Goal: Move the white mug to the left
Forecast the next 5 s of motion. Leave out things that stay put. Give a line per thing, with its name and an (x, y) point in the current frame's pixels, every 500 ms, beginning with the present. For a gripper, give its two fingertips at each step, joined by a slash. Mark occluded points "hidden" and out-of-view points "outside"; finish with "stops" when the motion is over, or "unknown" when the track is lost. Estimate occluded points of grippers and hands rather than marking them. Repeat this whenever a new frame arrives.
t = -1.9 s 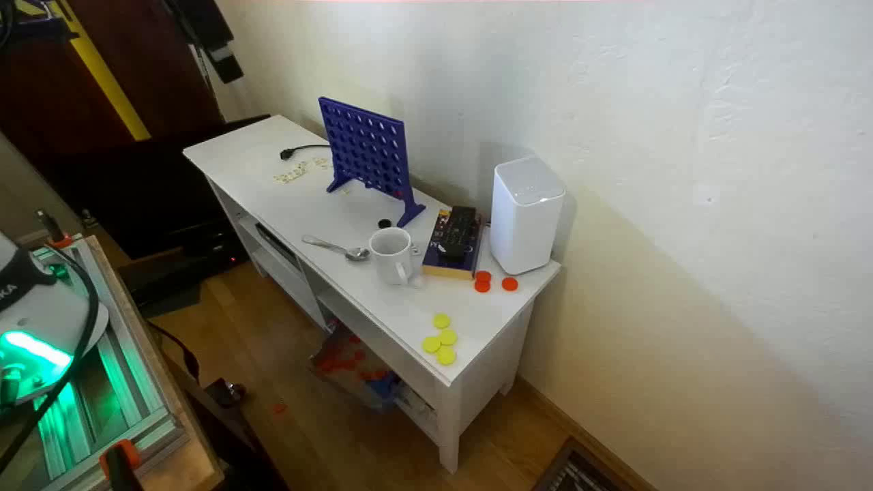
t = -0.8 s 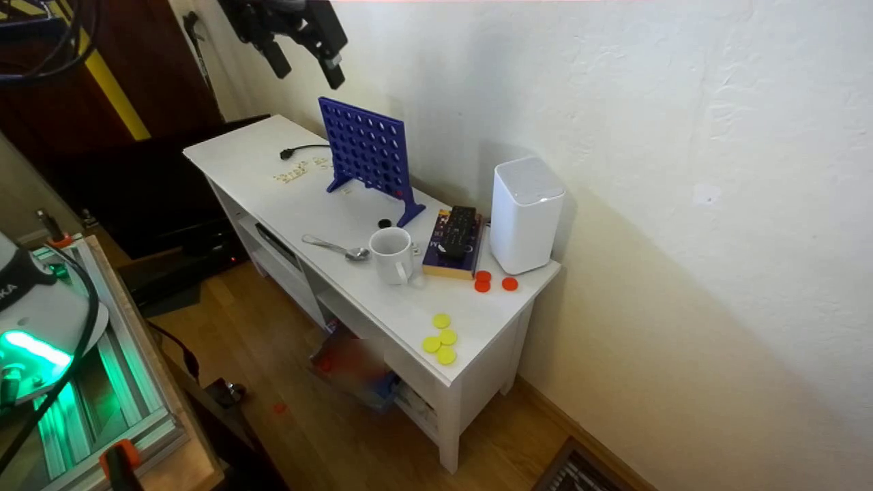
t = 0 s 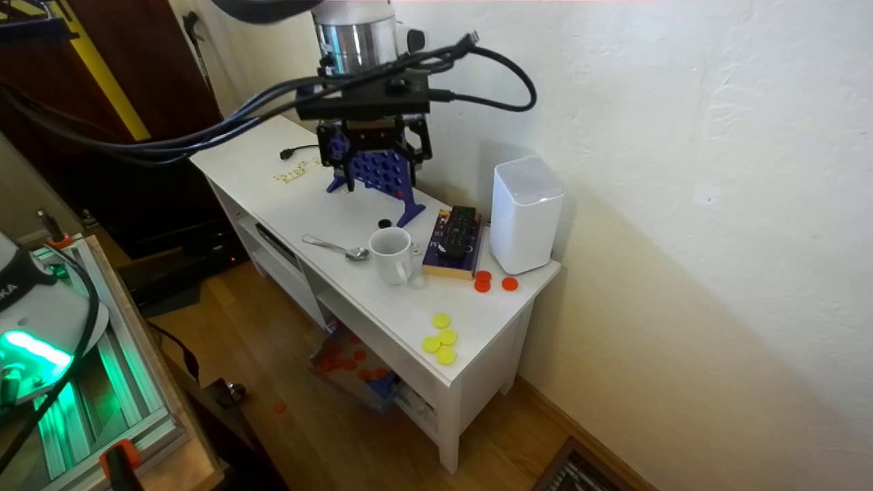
gripper: (413, 186)/(356, 190) (420, 224)/(365, 225) (419, 236)/(365, 238) (418, 266)/(370, 279) (415, 270)/(369, 285) (404, 270)/(360, 284) (404, 264)/(361, 278) (411, 259)/(368, 273) (417, 263)/(379, 276) (415, 272)/(394, 279) (413, 272)/(395, 278)

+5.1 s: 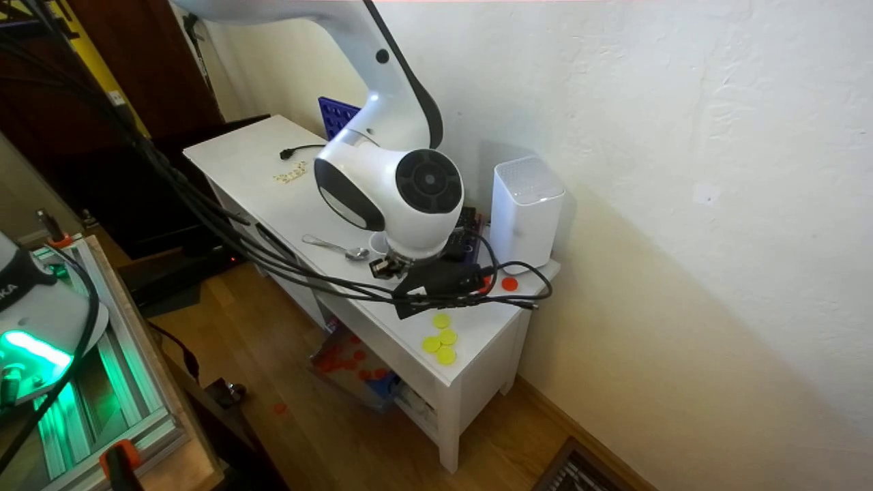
white mug: (391, 258) (391, 258) (365, 257) (330, 243) (290, 211) (254, 184) (240, 177) (240, 145) (275, 125) hidden hidden
gripper: (411, 273)/(396, 278) (406, 275)/(399, 277) (380, 274)/(373, 277) (353, 261)/(346, 264) (308, 221)/(301, 224) (274, 191)/(268, 194) (266, 191)/(259, 194) (256, 155)/(250, 158) (293, 134)/(287, 136) (312, 150)/(306, 153) (313, 164)/(307, 166)

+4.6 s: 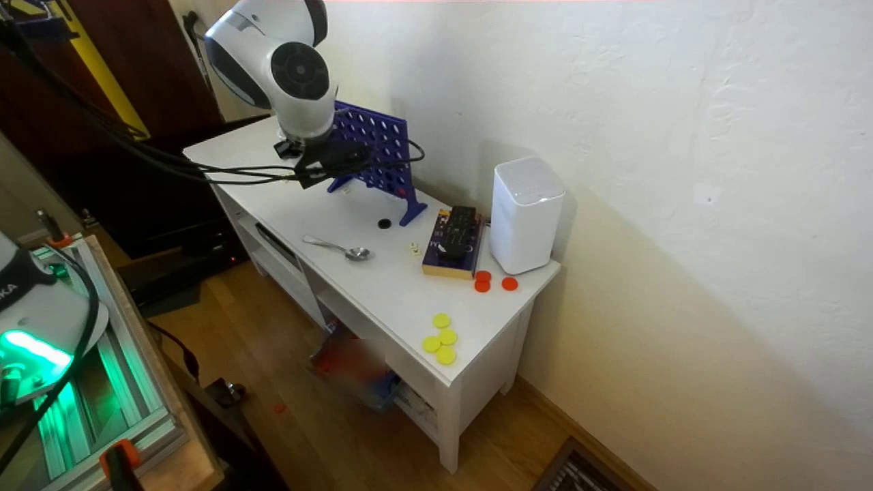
gripper: (312, 154)/(306, 156) (312, 166)/(306, 168) (315, 171)/(309, 172) (313, 165)/(307, 166) (312, 177)/(306, 178) (319, 186)/(313, 187) (309, 199)/(303, 200) (306, 197)/(301, 198) (288, 188)/(283, 189) (273, 184)/(268, 186) (283, 173)/(278, 174)

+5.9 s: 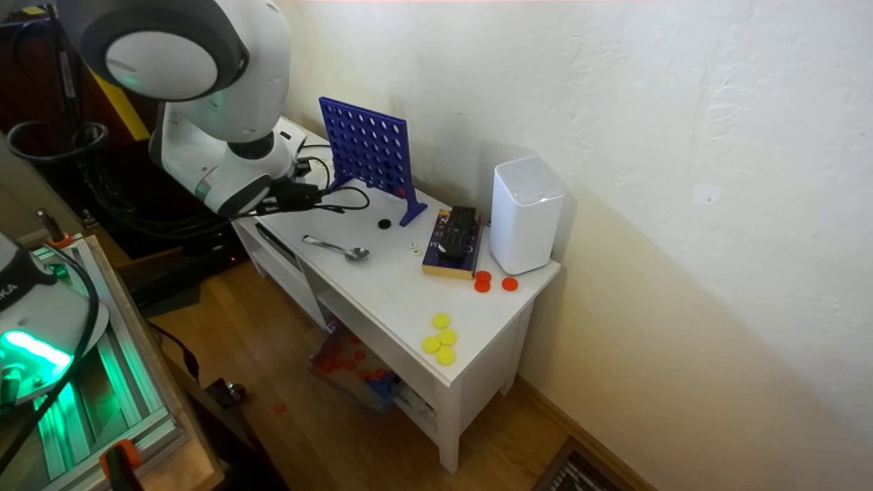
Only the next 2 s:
gripper: (292, 178)/(281, 180) (296, 169)/(267, 176) (291, 183)/(253, 191) (288, 175)/(247, 178) (283, 170)/(242, 172)

